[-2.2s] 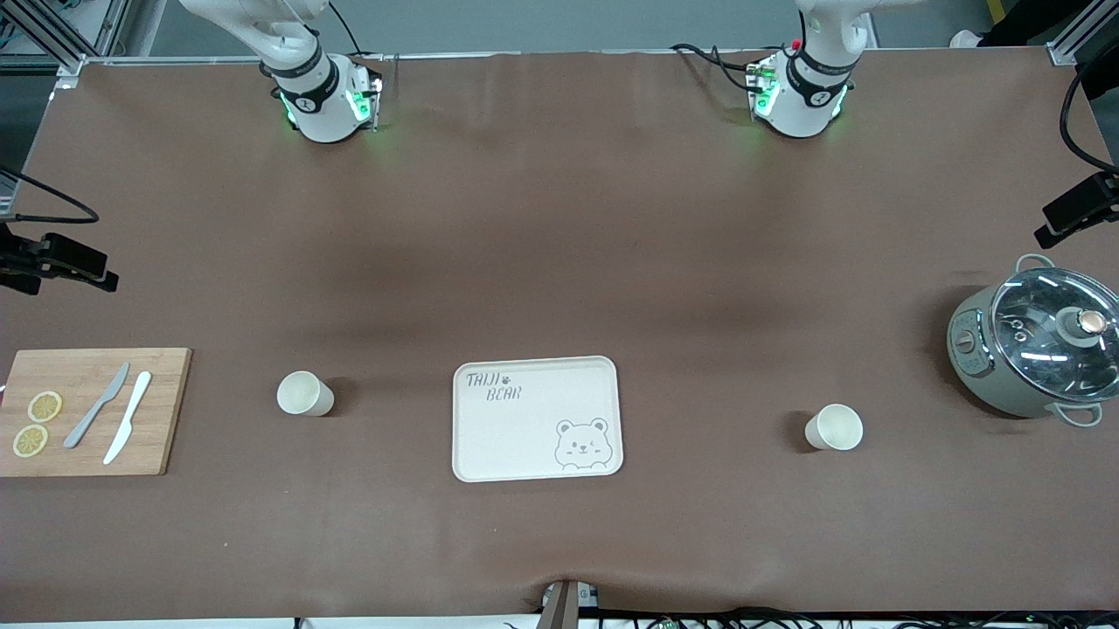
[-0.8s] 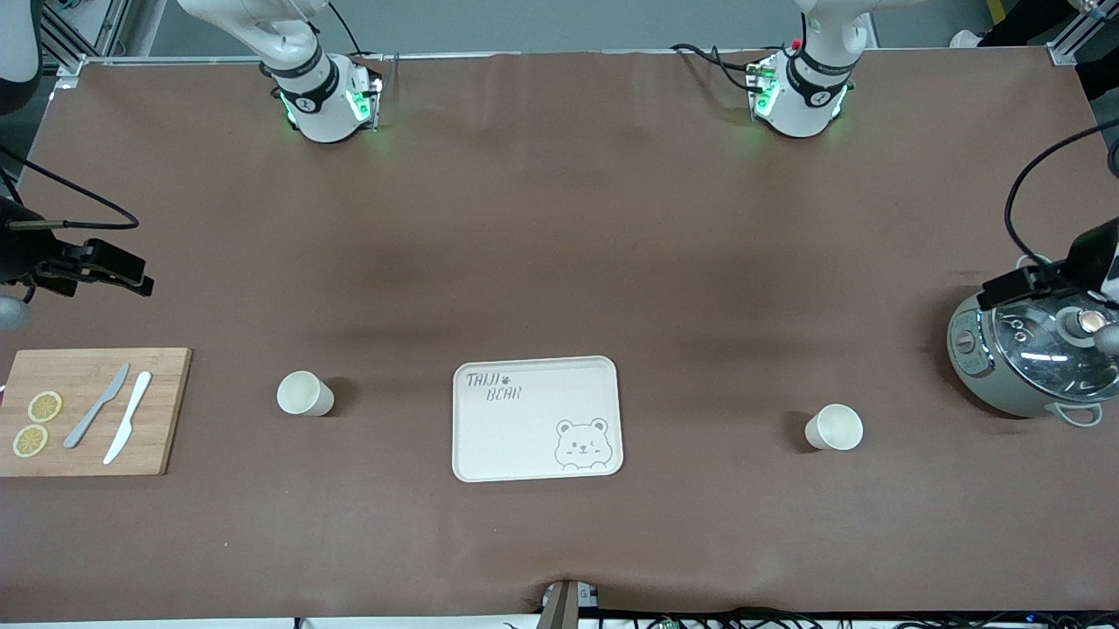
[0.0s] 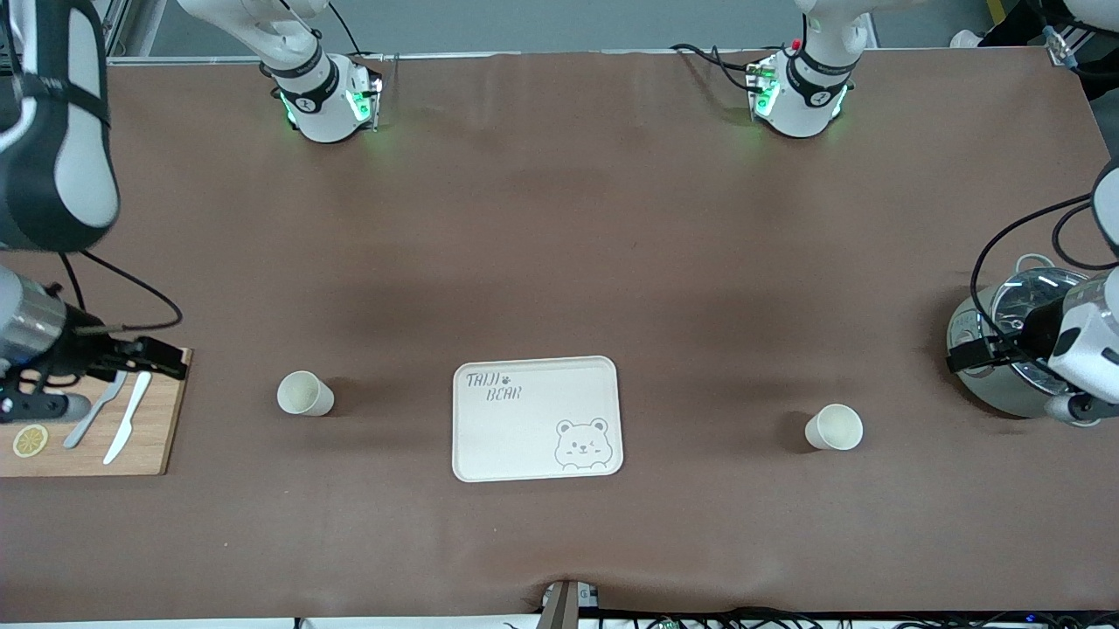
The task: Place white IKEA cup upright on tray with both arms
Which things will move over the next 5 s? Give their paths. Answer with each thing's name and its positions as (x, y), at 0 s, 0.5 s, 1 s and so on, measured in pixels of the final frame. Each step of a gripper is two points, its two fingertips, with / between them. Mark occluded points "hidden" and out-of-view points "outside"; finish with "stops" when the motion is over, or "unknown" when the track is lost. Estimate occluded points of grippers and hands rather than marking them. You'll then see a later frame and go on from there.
white cup: (304, 395) (304, 395) (304, 395) (304, 395) (304, 395) (304, 395) (307, 396) (308, 397) (310, 401) (345, 399) (388, 395)
white cup: (834, 428) (834, 428) (834, 428) (834, 428) (834, 428) (834, 428) (837, 431) (836, 437) (807, 441) (757, 432) (702, 420)
robot's left gripper: (953, 367)/(1015, 357) (924, 403)/(982, 394) (877, 418)/(930, 412) (857, 429)/(907, 424) (844, 430)/(891, 425) (838, 429)/(880, 425) (854, 430)/(860, 429) (857, 435)/(858, 435) (833, 439)/(835, 438) (761, 428)/(762, 427) (703, 416)/(704, 415)
robot's right gripper: (119, 376)/(183, 374) (170, 419)/(226, 417) (209, 418)/(260, 412) (226, 406)/(276, 399) (238, 399)/(286, 391) (250, 397)/(298, 389) (257, 407)/(304, 398) (274, 407)/(312, 400) (295, 405)/(298, 405) (294, 406)/(296, 405) (327, 408)/(329, 408)

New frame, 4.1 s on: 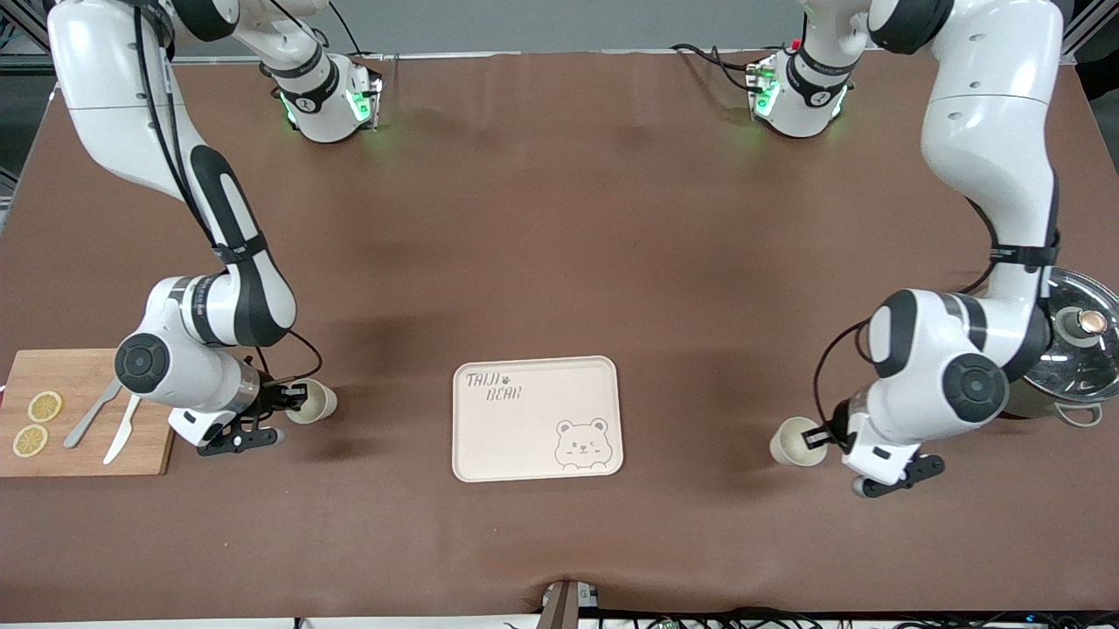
white cup: (311, 402) (354, 398) (398, 394) (441, 390) (468, 401) (472, 402) stops
white cup: (799, 442) (744, 429) (689, 417) (635, 404) (614, 405) (605, 405) (596, 404) stops
robot's left gripper: (817, 437)/(819, 437) (746, 425)/(747, 425) (691, 412)/(693, 412) (647, 395)/(649, 394) (627, 394)/(628, 393) (606, 396)/(608, 395) (602, 397)/(610, 391) (590, 411)/(622, 384) (630, 421)/(671, 389) (728, 420)/(775, 391) (843, 406)/(898, 384)
robot's right gripper: (295, 406)/(297, 406) (293, 407)/(295, 406) (352, 404)/(354, 404) (430, 386)/(431, 386) (456, 400)/(458, 400) (463, 404)/(464, 404) (450, 404)/(473, 408) (434, 398)/(479, 406) (388, 348)/(441, 356) (179, 232)/(248, 233) outside/(66, 232)

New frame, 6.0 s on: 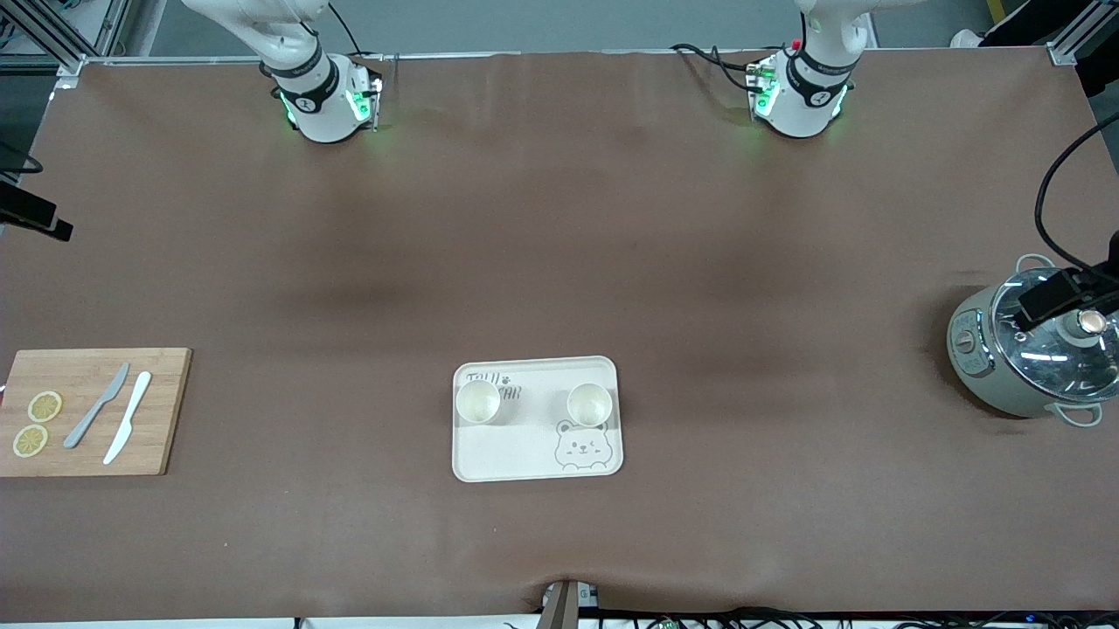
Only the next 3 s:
robot's left gripper: (1023, 324)/(1095, 308) (1034, 293)/(1110, 277) (1050, 270)/outside (1072, 245)/outside (1019, 225)/(1101, 212) (1002, 227)/(1082, 216) (1009, 230)/(1089, 220)

